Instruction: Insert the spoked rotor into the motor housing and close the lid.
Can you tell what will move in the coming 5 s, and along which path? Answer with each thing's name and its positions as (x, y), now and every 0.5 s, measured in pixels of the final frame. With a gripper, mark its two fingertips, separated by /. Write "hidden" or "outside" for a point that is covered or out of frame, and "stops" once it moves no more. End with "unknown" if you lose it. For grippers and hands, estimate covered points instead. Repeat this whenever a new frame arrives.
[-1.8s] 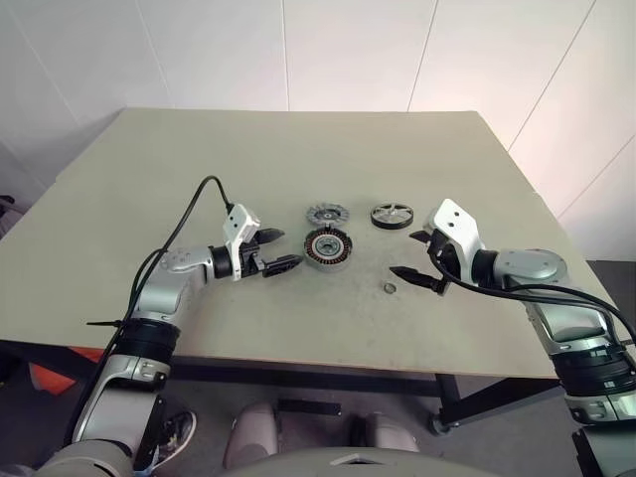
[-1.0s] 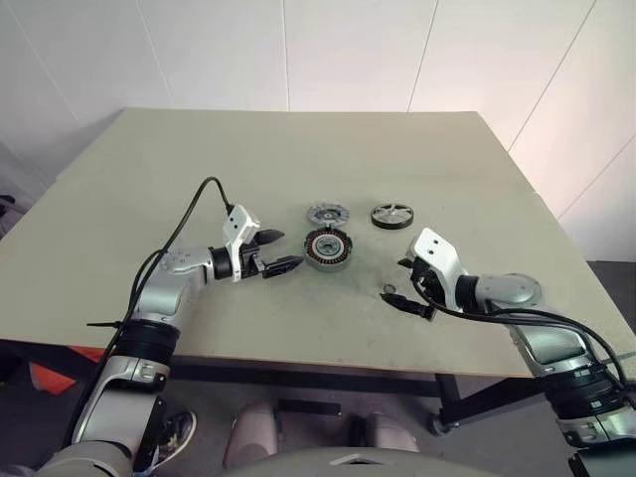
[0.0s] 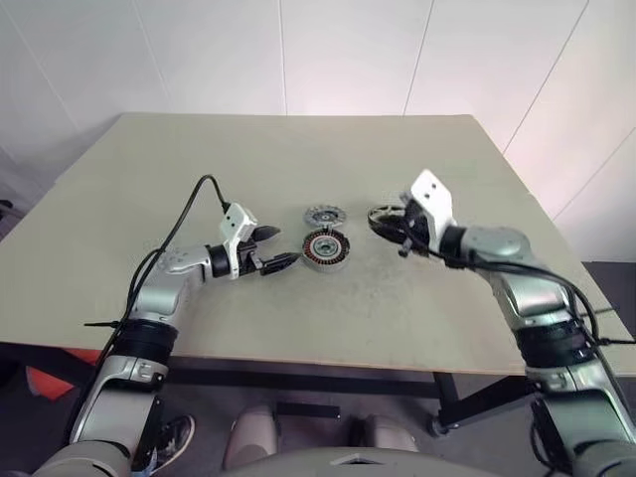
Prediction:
small metal ring: (375, 225) (353, 234) (330, 244) (327, 245) (327, 244) (327, 244) (327, 244) hidden (326, 244) stops
spoked rotor: (389, 217) (390, 216) (391, 216) (392, 216) (392, 216) (392, 216) (392, 216) (392, 216) hidden (390, 216) (386, 199)
left gripper: (281, 230)/(300, 255) (268, 226)/(289, 250) (255, 223)/(278, 245) (252, 223)/(276, 244) (253, 222)/(277, 243) (254, 222)/(278, 243) (255, 223)/(279, 244) stops
right gripper: (375, 219)/(370, 227) (352, 228)/(347, 236) (329, 237)/(324, 246) (329, 233)/(316, 249) (327, 231)/(319, 242) (326, 236)/(323, 240) (324, 241)/(321, 245) (319, 245)/(317, 249) (351, 203)/(348, 206) (430, 187)/(428, 191) (409, 185)/(408, 190)

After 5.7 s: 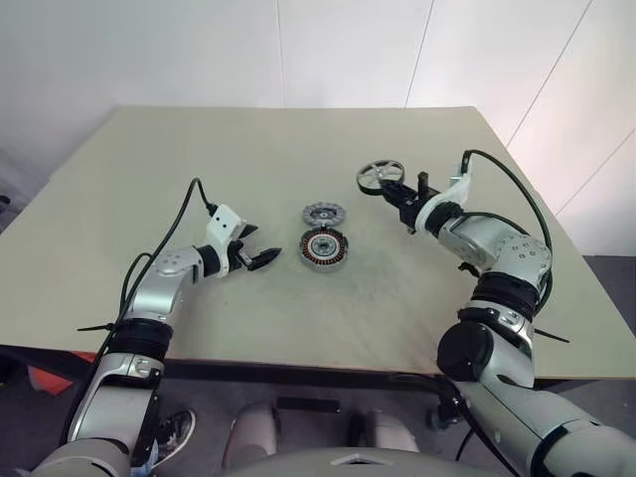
spoked rotor: (381, 177) (348, 202) (333, 228) (325, 244) (326, 244) (326, 245) (328, 245) (321, 244) stops
left gripper: (258, 227)/(281, 249) (257, 228)/(280, 251) (256, 230)/(279, 253) (256, 231)/(279, 254) (257, 231)/(281, 254) (258, 230)/(281, 253) (261, 230)/(284, 251) (262, 234)/(286, 254) (248, 241)/(274, 260) (248, 244)/(274, 264) (247, 248)/(274, 267)
right gripper: (380, 182)/(381, 189) (347, 206)/(348, 213) (331, 231)/(332, 238) (324, 240)/(327, 251) (341, 225)/(343, 230) (335, 232)/(317, 242) (342, 200)/(320, 216) (352, 210)/(367, 235) (327, 238)/(346, 261) (332, 239)/(347, 259) (336, 239)/(347, 256)

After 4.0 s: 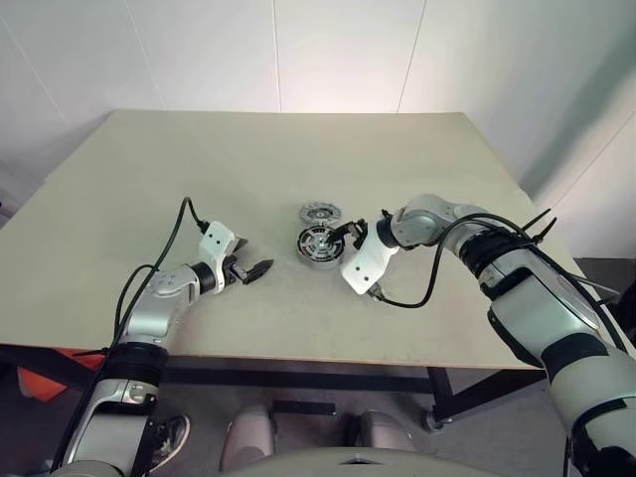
gray motor lid: (320, 213) (321, 213) (323, 214) (331, 210) (341, 227) (352, 245) (359, 255) (370, 262) (380, 265) (371, 265) (368, 251)
left gripper: (248, 241)/(274, 260) (248, 244)/(274, 264) (247, 248)/(274, 267) (246, 251)/(273, 270) (247, 252)/(275, 271) (248, 252)/(276, 271) (251, 250)/(278, 269) (256, 243)/(283, 262) (279, 238)/(300, 262) (268, 244)/(288, 269) (268, 241)/(288, 266)
right gripper: (327, 238)/(346, 261) (332, 239)/(347, 259) (336, 239)/(347, 256) (341, 241)/(349, 253) (330, 247)/(336, 259) (320, 252)/(324, 264) (318, 232)/(317, 245) (329, 179)/(322, 194) (376, 313)/(375, 316) (355, 286)/(362, 299) (364, 257)/(370, 273)

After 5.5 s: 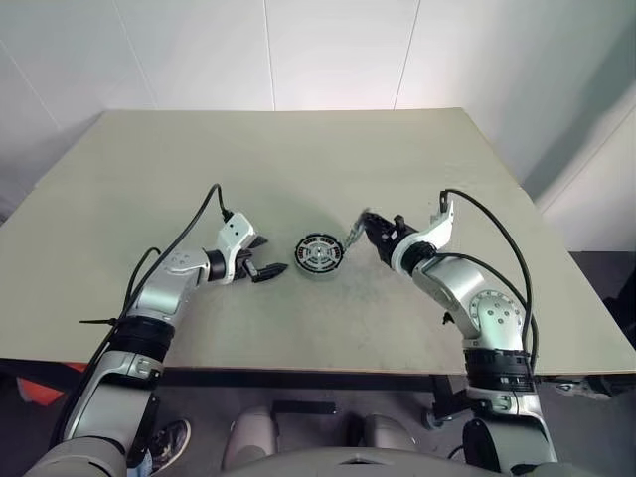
gray motor lid: (357, 230) (370, 253) (368, 253) (364, 254) (359, 245) (322, 257) (320, 257) (320, 255) (318, 255) (315, 247) (314, 247)
left gripper: (268, 241)/(288, 266) (269, 236)/(290, 260) (271, 240)/(292, 264) (272, 238)/(292, 263) (270, 235)/(290, 260) (268, 235)/(289, 260) (256, 230)/(277, 254) (261, 236)/(282, 261) (259, 236)/(281, 260) (235, 233)/(257, 255) (237, 235)/(260, 258)
right gripper: (363, 215)/(366, 230) (322, 199)/(324, 205) (389, 257)/(393, 265) (367, 250)/(381, 282) (346, 229)/(361, 259) (285, 213)/(288, 219) (319, 219)/(299, 244) (324, 234)/(294, 261) (323, 240)/(303, 261) (319, 231)/(300, 248) (318, 232)/(298, 248)

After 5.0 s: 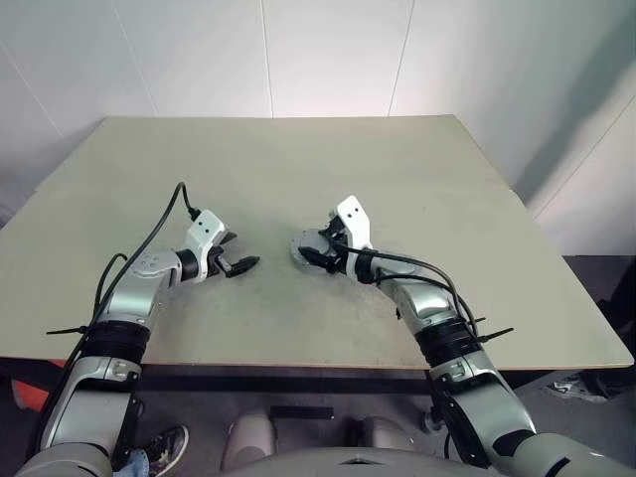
round motor housing: (314, 252) (309, 251) (303, 249) (300, 249) (300, 251) (301, 251) (303, 252) (304, 252) (306, 252) (310, 253) (312, 254)
gray motor lid: (314, 247) (309, 246) (303, 244) (300, 243) (300, 246) (301, 246) (303, 248) (304, 248) (306, 248) (310, 248) (312, 250)
left gripper: (237, 235)/(260, 258) (239, 236)/(262, 259) (241, 238)/(264, 261) (241, 238)/(264, 261) (241, 238)/(264, 260) (241, 237)/(264, 260) (244, 239)/(266, 262) (247, 240)/(270, 262) (252, 241)/(275, 262) (270, 237)/(290, 252) (304, 227)/(309, 228)
right gripper: (318, 232)/(298, 248) (313, 230)/(292, 245) (307, 227)/(287, 243) (303, 226)/(282, 243) (303, 229)/(284, 248) (303, 230)/(285, 250) (306, 231)/(287, 251) (306, 231)/(288, 251) (308, 231)/(290, 251) (312, 231)/(294, 251) (314, 232)/(296, 252)

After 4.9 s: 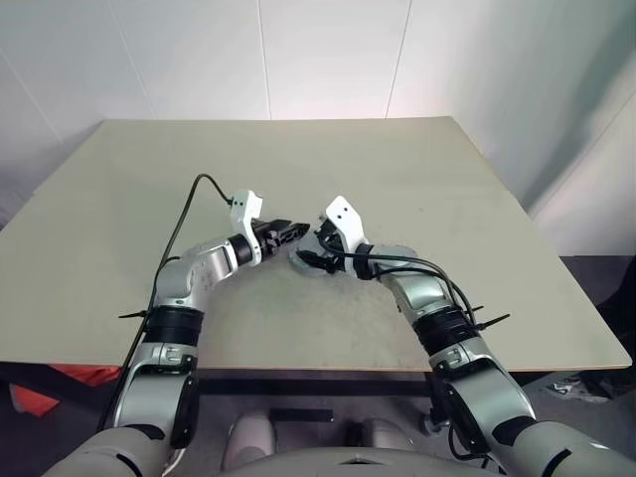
round motor housing: (312, 253) (313, 254) (320, 255) (323, 257) (322, 257) (313, 257) (305, 252) (301, 246) (302, 244) (303, 241) (305, 238)
gray motor lid: (312, 249) (313, 250) (320, 251) (323, 253) (322, 252) (313, 252) (305, 248) (301, 241) (302, 239) (303, 236) (305, 234)
left gripper: (305, 225)/(310, 226) (300, 237)/(303, 240) (305, 245)/(308, 247) (309, 242)/(312, 244) (308, 242)/(311, 244) (301, 241)/(304, 243) (292, 239)/(295, 241) (286, 237)/(289, 239) stops
right gripper: (314, 232)/(296, 251) (315, 233)/(297, 252) (327, 233)/(303, 256) (346, 222)/(326, 242) (345, 252)/(349, 260) (315, 248)/(334, 271) (304, 239)/(325, 265) (307, 234)/(321, 253) (309, 232)/(322, 249) (311, 229)/(324, 246) (313, 224)/(326, 244)

